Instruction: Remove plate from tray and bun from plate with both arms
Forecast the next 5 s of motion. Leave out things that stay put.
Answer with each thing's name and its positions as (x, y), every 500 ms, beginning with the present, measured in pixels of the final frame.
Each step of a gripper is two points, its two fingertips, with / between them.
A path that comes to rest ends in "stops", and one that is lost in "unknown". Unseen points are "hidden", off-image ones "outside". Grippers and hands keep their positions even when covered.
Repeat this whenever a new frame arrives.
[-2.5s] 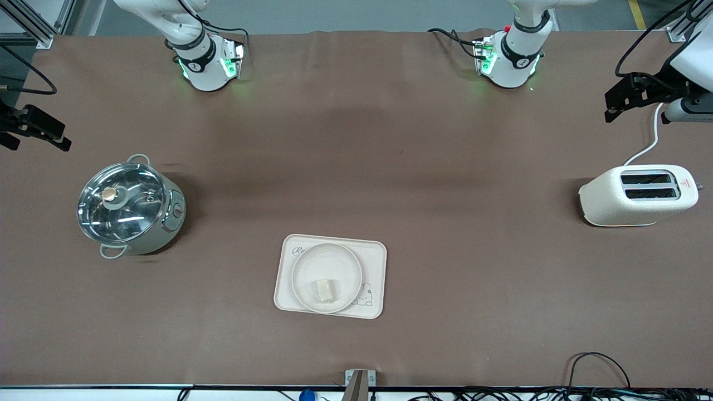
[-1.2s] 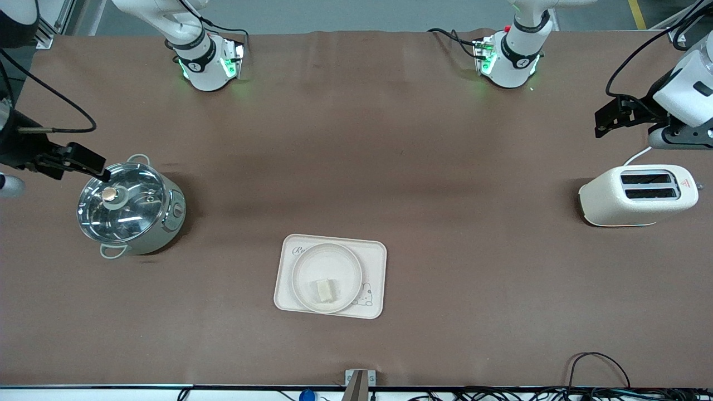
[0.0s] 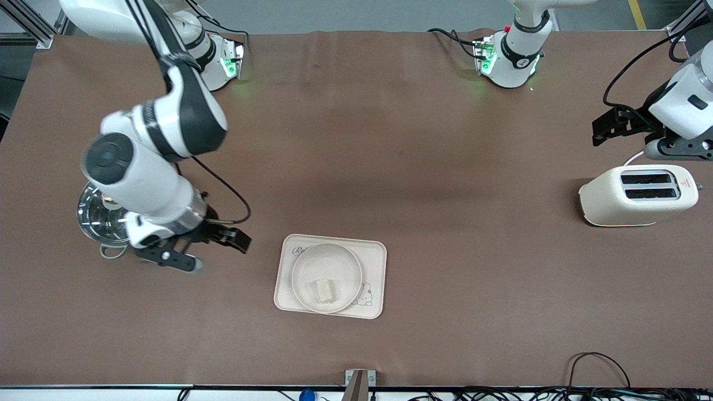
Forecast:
round white plate: (326, 277) (326, 277) (326, 277) (326, 277) (328, 278) (332, 281) (336, 276) (333, 259) (332, 228) (338, 195) (341, 181)
small pale bun: (323, 290) (323, 290) (323, 290) (323, 290) (325, 291) (330, 293) (334, 292) (332, 278) (334, 247) (342, 211) (346, 197)
robot's right gripper: (210, 240)/(245, 250) (254, 250)/(283, 262) (267, 261)/(294, 273) (287, 264)/(308, 272) (295, 267)/(303, 270) (300, 269)/(301, 269) (310, 263)/(311, 264) (299, 248)/(300, 249) (297, 216)/(298, 216) (308, 182)/(309, 182) (310, 179)/(311, 179)

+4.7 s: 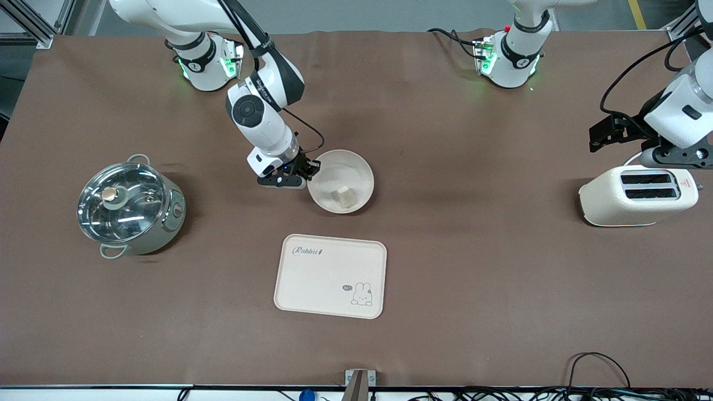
robot's left gripper: (593, 148)/(641, 149) (595, 150)/(643, 151) (595, 155)/(643, 156) (583, 169)/(629, 171) (517, 203)/(559, 202) (434, 208)/(470, 201) (368, 199)/(398, 187) (340, 197)/(365, 184) (332, 202)/(352, 188) (332, 195)/(345, 187) (338, 194)/(344, 190)
robot's right gripper: (308, 178)/(309, 178) (310, 179)/(311, 179) (308, 181)/(312, 181) (291, 181)/(315, 182) (245, 166)/(276, 172) (177, 171)/(213, 174) (67, 184)/(111, 185) (19, 175)/(69, 174) (3, 165)/(54, 166) stops

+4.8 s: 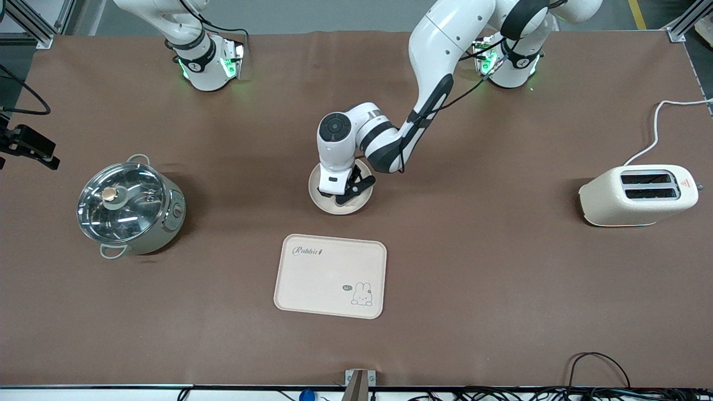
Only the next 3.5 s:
robot's left gripper: (335, 195)/(344, 189) (349, 200)/(355, 195) (441, 248)/(448, 242) (478, 274)/(485, 269) (477, 269)/(485, 263) (486, 278)/(510, 263) (526, 258)/(562, 242) (582, 197)/(630, 189)
robot's right gripper: (4, 165)/(55, 166) (2, 164)/(53, 165) (3, 164)/(53, 165) (9, 166)/(60, 166) (14, 171)/(64, 170) (13, 171)/(64, 170) (16, 168)/(65, 168) (19, 164)/(68, 163)

